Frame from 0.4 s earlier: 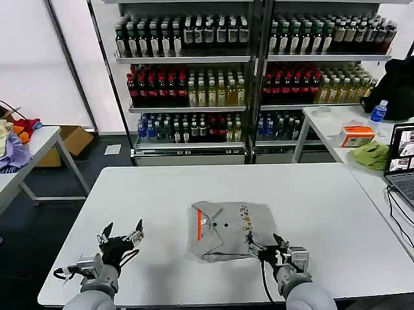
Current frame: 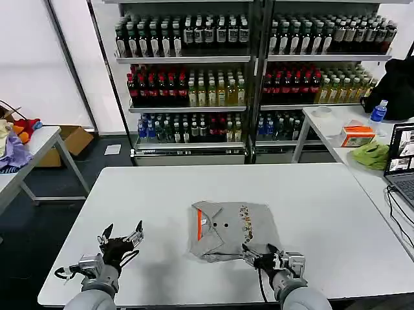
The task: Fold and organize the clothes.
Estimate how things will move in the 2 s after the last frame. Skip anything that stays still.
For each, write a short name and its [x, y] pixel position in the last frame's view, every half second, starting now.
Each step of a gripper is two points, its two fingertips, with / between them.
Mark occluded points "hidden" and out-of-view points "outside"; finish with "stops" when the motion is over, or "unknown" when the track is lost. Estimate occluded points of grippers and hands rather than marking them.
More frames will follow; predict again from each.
robot's left gripper: [117, 223]/[141, 220] [117, 222]/[141, 219] [108, 206]/[133, 203] [108, 200]/[133, 198] [107, 201]/[133, 200]
robot's right gripper: [243, 242]/[265, 241] [247, 244]/[269, 244] [286, 212]/[312, 211] [311, 209]/[340, 210] [315, 209]/[344, 210]

